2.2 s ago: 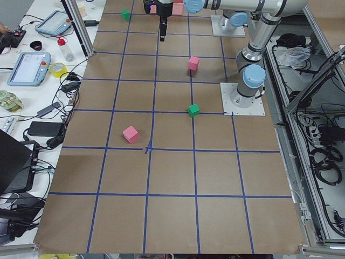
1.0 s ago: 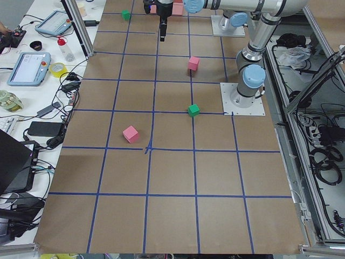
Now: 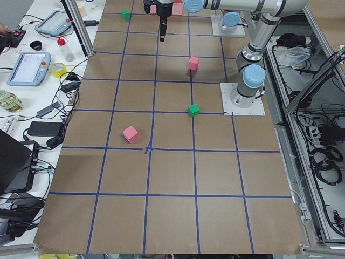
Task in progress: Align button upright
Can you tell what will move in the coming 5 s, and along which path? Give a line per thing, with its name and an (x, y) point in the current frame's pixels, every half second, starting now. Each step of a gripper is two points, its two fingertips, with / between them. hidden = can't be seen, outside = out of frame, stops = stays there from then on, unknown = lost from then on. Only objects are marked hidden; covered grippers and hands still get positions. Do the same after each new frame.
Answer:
robot's right gripper: outside outside outside (161, 1)/outside (162, 2)/outside (164, 3)/outside (165, 4)/outside (165, 4)/outside (165, 4)/outside stops

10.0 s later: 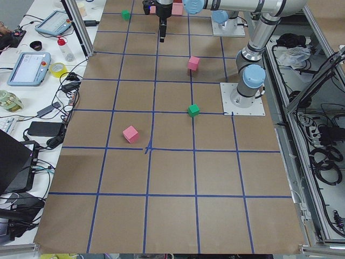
robot's right gripper: (160, 4)/(161, 2) (161, 5)/(162, 2) (162, 5)/(163, 2) (162, 1)/outside outside outside (163, 2)/outside (164, 3)/outside stops

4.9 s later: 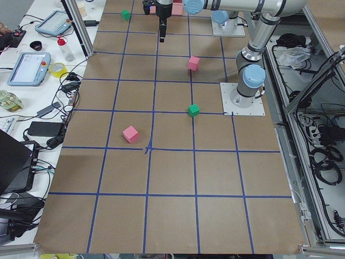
black push button with yellow cap: hidden hidden hidden hidden hidden hidden hidden (152, 26) (152, 32) (152, 41) (153, 49)
robot's right gripper: (164, 4)/outside (164, 4)/(165, 1) (164, 3)/outside outside outside outside (148, 2)/outside (147, 23)/(147, 20) (148, 38)/(148, 34) (148, 48)/(148, 45) (148, 51)/(148, 48)

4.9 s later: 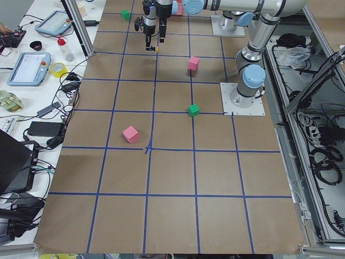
black push button with yellow cap: (153, 49) (154, 51) (155, 54) (156, 54) stops
robot's left gripper: (162, 43)/(161, 33) (162, 43)/(161, 33) (162, 43)/(162, 33) (162, 43)/(162, 33) (162, 43)/(162, 33) (163, 45)/(163, 35) (163, 52)/(163, 41) (165, 55)/(164, 45) (165, 59)/(164, 49) (168, 60)/(167, 50) (168, 62)/(168, 52)
robot's right gripper: (148, 51)/(148, 48) (149, 54)/(149, 51) (150, 56)/(151, 53) (151, 57)/(151, 53) (153, 57)/(153, 54) (152, 52)/(152, 44) (149, 22)/(149, 14) outside outside stops

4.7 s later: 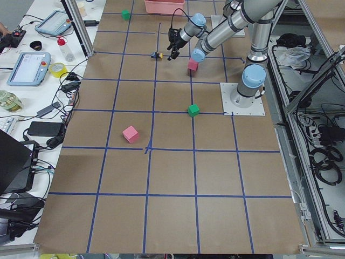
black push button with yellow cap: (157, 56) (157, 56) (157, 56) (157, 56) (157, 56) (156, 56) (155, 55) (151, 52) (147, 49) (149, 48) (151, 47)
robot's left gripper: (168, 61)/(168, 51) (168, 62)/(167, 52) (164, 60)/(163, 51) (161, 59)/(162, 50) (161, 61)/(162, 52) (160, 60)/(161, 53) (160, 59)/(160, 55) (155, 54)/(155, 51) (151, 52)/(151, 49) (152, 47)/(151, 44) (156, 46)/(154, 43)

